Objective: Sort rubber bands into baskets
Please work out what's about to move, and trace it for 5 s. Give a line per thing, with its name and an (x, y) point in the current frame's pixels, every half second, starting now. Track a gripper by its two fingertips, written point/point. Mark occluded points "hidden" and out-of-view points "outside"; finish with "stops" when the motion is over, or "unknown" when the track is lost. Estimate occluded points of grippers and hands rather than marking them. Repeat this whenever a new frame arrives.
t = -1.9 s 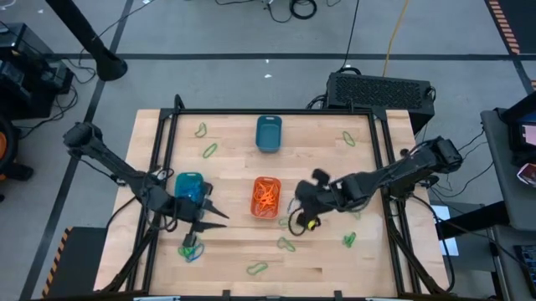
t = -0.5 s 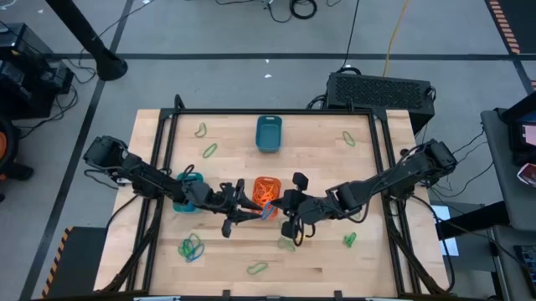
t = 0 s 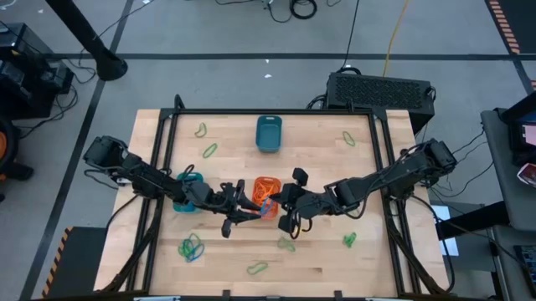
blue rubber band: (266, 207) (266, 206) (266, 205) (263, 206) (248, 205) (226, 203) (203, 200) (194, 199) stops
robot's left gripper: (263, 210)/(261, 217) (263, 210)/(261, 216) (263, 210)/(263, 211) (263, 210)/(263, 210) (257, 203)/(257, 203) (206, 195)/(206, 195) (189, 200)/(189, 200) (187, 199)/(187, 199) (185, 199)/(188, 203) (206, 216)/(207, 221) (199, 242)/(199, 248)

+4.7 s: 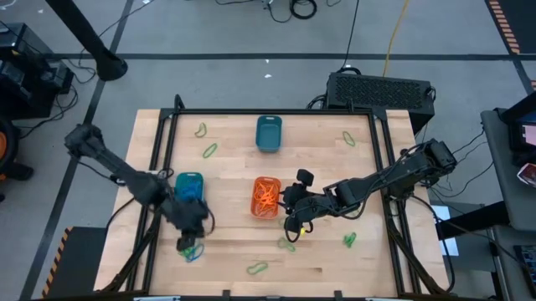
robot's left gripper: (205, 232)/(204, 238) (197, 243)/(197, 249) (197, 245)/(198, 251) (196, 245)/(197, 251) (196, 248)/(196, 248) (199, 247)/(199, 247) (200, 244)/(200, 249) (202, 243)/(202, 248) (200, 245)/(200, 250) (201, 247)/(201, 248) (203, 227)/(203, 227)

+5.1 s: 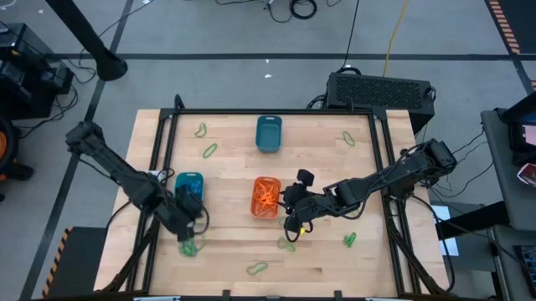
green rubber band: (185, 249) (185, 249) (185, 249) (185, 249) (185, 249) (185, 249) hidden hidden (196, 247) (198, 242) (198, 242)
robot's left gripper: (203, 217)/(203, 217) (190, 184)/(190, 184) (187, 187)/(188, 190) (190, 193)/(192, 198) (197, 225)/(197, 231) (191, 235)/(190, 241) (189, 236)/(188, 242) (187, 238)/(187, 239) (190, 241)/(190, 241) (190, 229)/(190, 229) (187, 185)/(187, 185)

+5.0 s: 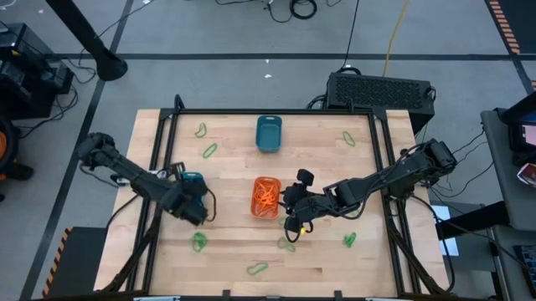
robot's left gripper: (187, 185)/(187, 185) (177, 177)/(177, 177) (182, 179)/(183, 182) (184, 178)/(185, 184) (208, 220)/(208, 228) (231, 256)/(228, 264) (251, 262)/(248, 269) (254, 267)/(251, 273) (251, 263)/(248, 269) (253, 266)/(250, 272) (252, 269)/(249, 276)
robot's right gripper: (278, 201)/(280, 193) (278, 201)/(281, 193) (278, 201)/(281, 193) (278, 201)/(281, 193) (278, 201)/(281, 193) (279, 207)/(281, 199) (284, 224)/(284, 216) stops

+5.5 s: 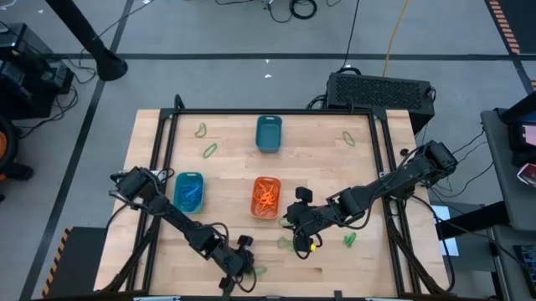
green rubber band: (256, 271) (249, 242) (255, 174) (269, 139) stops
robot's left gripper: (251, 270)/(250, 274) (246, 246)/(246, 247) (253, 168)/(253, 168) (264, 128)/(264, 128) (265, 133)/(266, 134) (260, 132)/(263, 137) (243, 165)/(245, 171) (248, 202)/(246, 210) stops
robot's right gripper: (283, 226)/(284, 218) (283, 226)/(284, 218) (282, 215)/(282, 206) (287, 186)/(289, 179) (293, 181)/(295, 173) (301, 202)/(303, 194) (335, 222)/(339, 215) (343, 241)/(346, 234) (353, 245)/(352, 237) (351, 245)/(350, 240) (353, 240)/(353, 240)

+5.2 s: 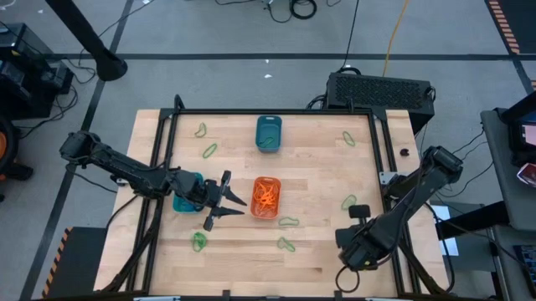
green rubber band: hidden (305, 205) (272, 156) (265, 137) (266, 140) stops
robot's left gripper: (247, 206)/(245, 214) (248, 202)/(246, 210) (241, 186)/(240, 193) (236, 176)/(237, 183) (236, 176)/(237, 183) (233, 177)/(234, 184) (216, 155)/(220, 160) (206, 148)/(210, 152) (207, 151)/(211, 154) (208, 155)/(212, 158) (211, 156)/(211, 156)
robot's right gripper: (357, 236)/(357, 236) (305, 211)/(305, 211) (272, 147)/(272, 147) (266, 128)/(266, 128) (266, 130)/(268, 127) (280, 132)/(284, 127) (301, 180)/(303, 174) (294, 228)/(293, 219) (296, 232)/(295, 223) stops

